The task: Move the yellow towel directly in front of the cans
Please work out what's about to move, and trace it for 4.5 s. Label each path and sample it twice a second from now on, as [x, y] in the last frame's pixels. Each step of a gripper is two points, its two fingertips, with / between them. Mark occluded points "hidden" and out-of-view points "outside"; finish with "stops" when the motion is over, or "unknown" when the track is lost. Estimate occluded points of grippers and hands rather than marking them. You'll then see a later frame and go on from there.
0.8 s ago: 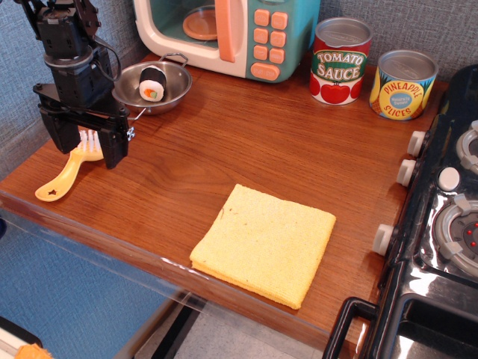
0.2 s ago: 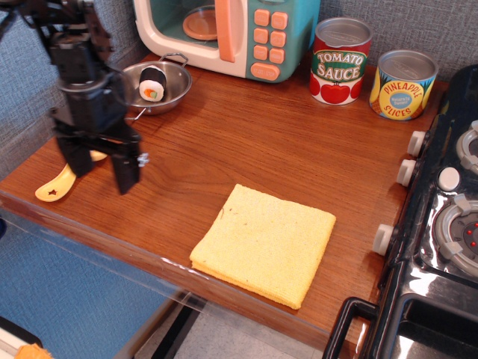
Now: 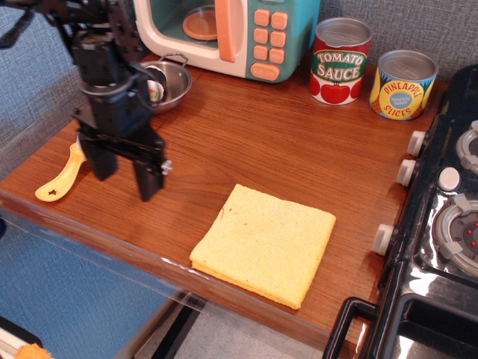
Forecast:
folded yellow towel: [264, 244] [264, 244] [264, 244] [264, 244] [282, 219] [305, 187] [328, 156] [339, 142] [347, 142] [351, 141]
black robot gripper: [104, 179]/[147, 200] [172, 209]/[219, 238] [204, 229]/[252, 260] [212, 245]/[260, 274] [232, 222]/[280, 247] [259, 189]/[305, 211] [285, 157]/[330, 175] [296, 142]/[340, 159] [303, 104]/[353, 118] [260, 101]/[309, 117]

